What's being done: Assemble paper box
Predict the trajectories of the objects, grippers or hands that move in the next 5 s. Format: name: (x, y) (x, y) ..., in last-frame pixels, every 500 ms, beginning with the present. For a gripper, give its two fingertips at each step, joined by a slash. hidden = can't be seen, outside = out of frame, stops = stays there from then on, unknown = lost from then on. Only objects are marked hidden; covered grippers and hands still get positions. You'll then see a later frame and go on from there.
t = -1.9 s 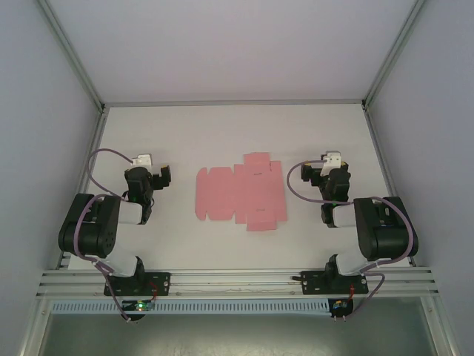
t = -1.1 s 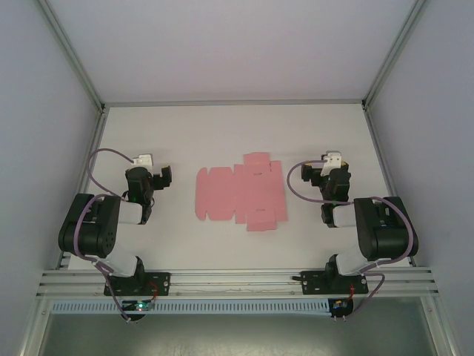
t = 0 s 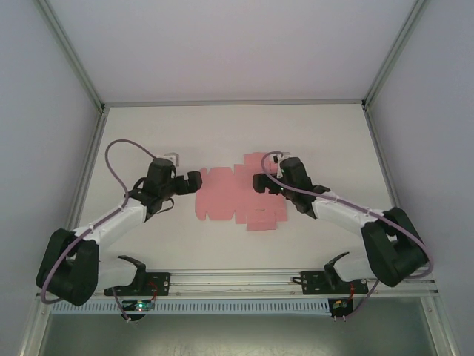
pink paper box: (244, 192) (243, 191) (243, 190) (244, 187) (246, 186) (244, 176) (244, 164) (244, 164) (243, 162) (241, 170) (236, 180)
robot's left gripper: (175, 177)/(198, 175) (185, 184)/(207, 181) (192, 190)/(213, 186) (204, 185)/(220, 181) (215, 178)/(218, 177) (216, 167)/(216, 167) (210, 164)/(211, 164) (205, 167)/(205, 168) (202, 165)/(203, 165) (193, 166)/(202, 170) (157, 189)/(181, 183)
robot's right gripper: (257, 175)/(280, 174) (256, 184)/(278, 184) (258, 180)/(279, 181) (258, 179)/(279, 181) (257, 180)/(278, 181) (270, 172)/(290, 173) (280, 178)/(295, 177) (278, 178)/(284, 175) (282, 178)/(283, 177) (283, 181)/(283, 181) (272, 188)/(272, 188)

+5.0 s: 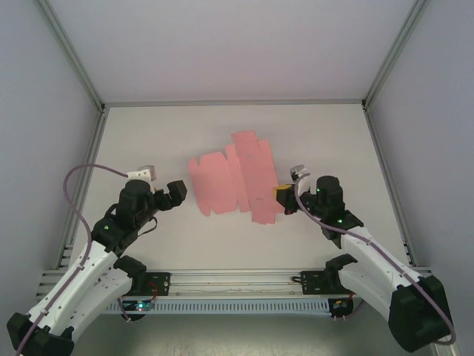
pink paper box: (237, 179) (227, 200) (228, 211) (230, 210) (230, 210) (230, 209) (232, 212) (231, 211) (230, 210) (227, 208) (223, 204)
robot's left gripper: (158, 188)/(182, 183) (157, 190)/(181, 184) (159, 191)/(183, 186) (179, 172)/(202, 168) (208, 171)/(223, 169) (217, 171)/(227, 169) (216, 178)/(225, 174) (220, 178)/(229, 173) (225, 174)/(230, 168) (199, 179)/(216, 171) (179, 196)/(198, 192)
robot's right gripper: (274, 187)/(274, 187) (263, 183)/(263, 183) (250, 181)/(250, 181) (248, 180)/(248, 179) (248, 179)/(248, 179) (248, 179)/(248, 179) (249, 181)/(249, 181) (249, 181)/(249, 181) (252, 183)/(252, 182) (251, 181)/(251, 180) (251, 177)/(252, 177)

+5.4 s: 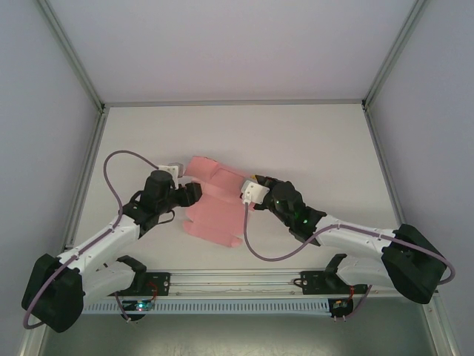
pink paper box: (220, 201) (219, 202) (221, 202) (224, 206) (230, 205) (228, 208) (226, 207) (225, 206) stops
robot's left gripper: (187, 186)/(200, 185) (187, 182)/(200, 183) (199, 185)/(201, 185) (211, 190)/(211, 190) (223, 190)/(223, 190) (206, 186)/(228, 192) (172, 193)/(200, 192) (159, 193)/(186, 187) (194, 202)/(204, 200) (202, 213)/(202, 213) (203, 211)/(203, 211)
robot's right gripper: (251, 176)/(252, 176) (252, 177)/(252, 177) (252, 179)/(252, 178) (251, 182)/(251, 182) (254, 180)/(254, 180) (249, 181)/(249, 181) (243, 173)/(243, 172) (239, 178)/(239, 178) (238, 177)/(238, 177) (235, 180)/(235, 179) (234, 185)/(234, 185)

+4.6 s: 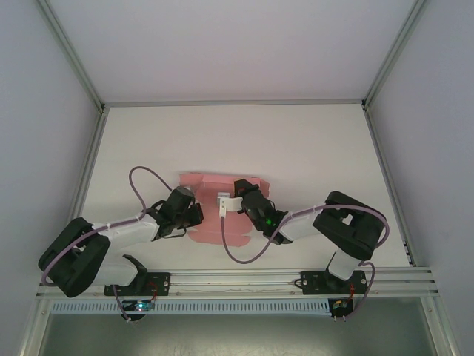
pink paper box: (223, 205) (222, 205) (221, 205) (221, 205) (225, 207) (230, 210) (233, 210) stops
robot's left gripper: (202, 213)/(202, 213) (203, 211)/(203, 211) (175, 196)/(199, 190) (134, 170)/(158, 157) (174, 169)/(195, 164) (179, 184)/(201, 181) (175, 187)/(199, 184) (175, 195)/(197, 193) (192, 192)/(207, 195) (197, 189)/(212, 193) (199, 196)/(213, 201)

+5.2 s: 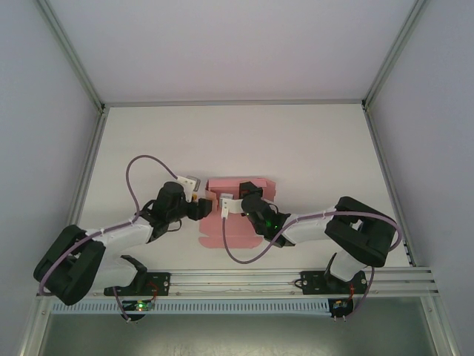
pink paper box: (235, 210) (233, 211) (229, 210) (227, 208) (228, 206) (229, 206) (227, 205) (222, 204) (219, 205) (221, 207) (223, 206)
robot's left gripper: (199, 195)/(212, 200) (203, 192)/(214, 196) (205, 190)/(212, 192) (208, 185)/(209, 185) (207, 184)/(208, 184) (209, 184)/(210, 184) (207, 186)/(208, 186) (200, 184)/(201, 184) (198, 187)/(199, 187) (201, 189)/(202, 189) (205, 189)/(206, 189)
robot's right gripper: (242, 182)/(242, 182) (241, 184)/(241, 184) (240, 185)/(240, 185) (238, 185)/(238, 185) (237, 185)/(237, 185) (238, 185)/(238, 185) (237, 185)/(237, 184) (234, 190)/(251, 166) (259, 164)/(288, 151) (248, 178)/(272, 164) (239, 180)/(261, 166)

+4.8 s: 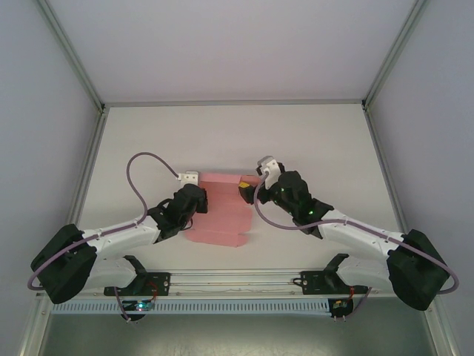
robot's right gripper: (241, 180)/(264, 166) (239, 174)/(261, 163) (256, 185)/(276, 174) (271, 193)/(292, 190) (267, 192)/(288, 190) (253, 182)/(273, 176) (242, 182)/(264, 175) (246, 178)/(271, 171) (260, 180)/(277, 170) (252, 190)/(254, 188) (237, 197)/(241, 192)

